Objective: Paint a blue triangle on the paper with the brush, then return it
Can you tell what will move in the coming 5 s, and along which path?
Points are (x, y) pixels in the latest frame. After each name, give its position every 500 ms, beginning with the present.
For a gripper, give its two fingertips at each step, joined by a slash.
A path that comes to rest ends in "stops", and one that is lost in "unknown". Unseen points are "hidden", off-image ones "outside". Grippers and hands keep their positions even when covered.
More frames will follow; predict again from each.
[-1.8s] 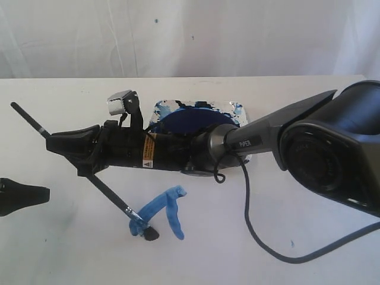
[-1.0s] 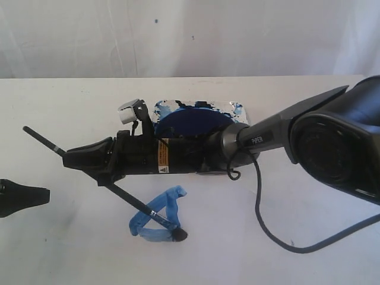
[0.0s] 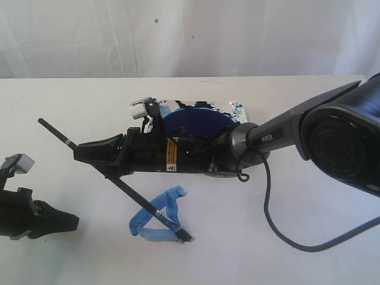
black paintbrush: (119, 183) (144, 124) (175, 89) (203, 72) (222, 65) (244, 70) (256, 90) (257, 104) (252, 109) (246, 114) (238, 118)
robot's left gripper: (77, 224)/(78, 224) (74, 230)/(76, 230) stops
robot's right gripper: (73, 154)/(77, 151) (79, 94)/(83, 92) (161, 34)/(164, 36) (195, 20)/(197, 23) (229, 7)/(230, 11) (266, 30)/(267, 34) (281, 65)/(281, 69) (279, 77)/(279, 82) (274, 81)/(274, 85) (265, 82)/(266, 85) (258, 77)/(265, 90)

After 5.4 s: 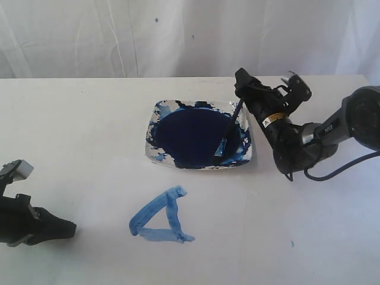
robot's left gripper: (73, 231)/(74, 231) (73, 231)/(74, 231) (73, 225)/(74, 225) (72, 222)/(74, 222) (73, 222)/(74, 222) (80, 183)/(81, 182) outside outside stops
robot's right gripper: (240, 72)/(255, 83) (245, 48)/(261, 56) (312, 37)/(331, 46) (362, 15)/outside outside outside outside outside outside outside outside

